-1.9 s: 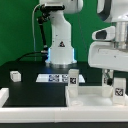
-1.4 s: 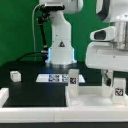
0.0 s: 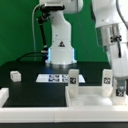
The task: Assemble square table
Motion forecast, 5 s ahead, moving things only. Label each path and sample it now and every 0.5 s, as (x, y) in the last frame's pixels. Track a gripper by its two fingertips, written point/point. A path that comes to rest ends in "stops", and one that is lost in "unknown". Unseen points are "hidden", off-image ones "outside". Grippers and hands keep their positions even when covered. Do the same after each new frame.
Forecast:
gripper: (121, 87)/(122, 90) (118, 87)/outside (113, 88)/outside (118, 88)/outside (116, 88)/(125, 90) (120, 87)/(123, 89) (116, 87)/outside (110, 88)/outside (112, 88)/outside (114, 88)/(125, 89) (114, 86)/(118, 90)

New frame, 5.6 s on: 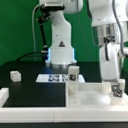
white tagged table leg: (118, 93) (116, 92) (114, 92) stops
white tagged table leg: (73, 80) (72, 81) (71, 82) stops
white tagged table leg: (107, 81) (106, 82) (105, 83) stops
white square tabletop: (96, 96) (94, 96) (92, 97) stops
gripper: (117, 86)/(117, 89) (118, 85)/(114, 92) (111, 70)/(108, 75) (109, 70)/(104, 76) (93, 64)/(90, 65) (85, 62)/(90, 62) (61, 62)/(74, 61) (51, 63)/(69, 61) (35, 67)/(54, 65) (24, 68)/(42, 67) (19, 71)/(36, 69)

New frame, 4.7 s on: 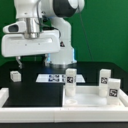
white tagged table leg: (16, 76) (16, 76) (16, 76) (16, 76) (16, 76) (16, 76) (16, 75) (19, 69) (22, 63) (27, 58) (34, 54)
gripper: (24, 69)/(42, 67) (15, 71)/(32, 69) (18, 74)/(34, 71) (12, 74)/(28, 71) (9, 76)/(25, 73) (9, 76)/(24, 73) (11, 78)/(23, 75) (14, 77)/(20, 76) (15, 73)/(22, 72) (18, 59)/(26, 57) (28, 55)/(37, 54)

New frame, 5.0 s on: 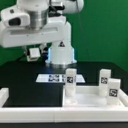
white tagged table leg: (34, 54) (36, 55) (45, 55) (54, 56) (44, 57) (61, 62) (59, 63) (61, 71) (66, 78) (71, 82) (74, 85)
gripper: (28, 55)/(37, 54) (32, 52)/(41, 51) (40, 52)/(50, 51) (48, 49)/(58, 50) (39, 50)/(50, 52) (75, 48)/(87, 48) (68, 51)/(80, 52) (50, 64)/(61, 65) (69, 73)/(81, 73) (71, 76)/(82, 76) (66, 80)/(77, 80)

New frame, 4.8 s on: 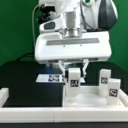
white tagged table leg: (114, 92) (115, 91) (117, 91) (117, 90) (117, 90) (117, 90) (117, 90) (117, 90) (116, 91) (117, 90) (118, 91)
white tagged table leg: (74, 84) (75, 87) (76, 89) (77, 90) (77, 90) (77, 90) (77, 90) (76, 90) (73, 90) (74, 89) (77, 90)
white square tabletop: (92, 97) (93, 97) (94, 97) (94, 96) (94, 96) (94, 96) (94, 96) (94, 96) (93, 96) (94, 96) (96, 96)
gripper: (68, 78)/(79, 77) (66, 84)/(77, 83) (72, 85)/(83, 85) (66, 87)/(89, 87) (66, 87)/(90, 87) (70, 84)/(95, 81) (67, 86)/(90, 83) (61, 86)/(85, 84) (65, 86)/(81, 85) (72, 85)/(80, 86) (79, 86)/(79, 88)

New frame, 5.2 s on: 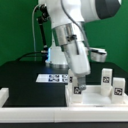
gripper: (80, 86)/(81, 88) (74, 85)/(92, 87) (70, 86)/(94, 85) (75, 86)/(85, 86) (79, 86)/(83, 88) (80, 86)/(82, 89) (73, 87)/(90, 89) (69, 87)/(92, 87) (75, 87)/(84, 87) (78, 85)/(81, 88) (78, 85)/(82, 89)

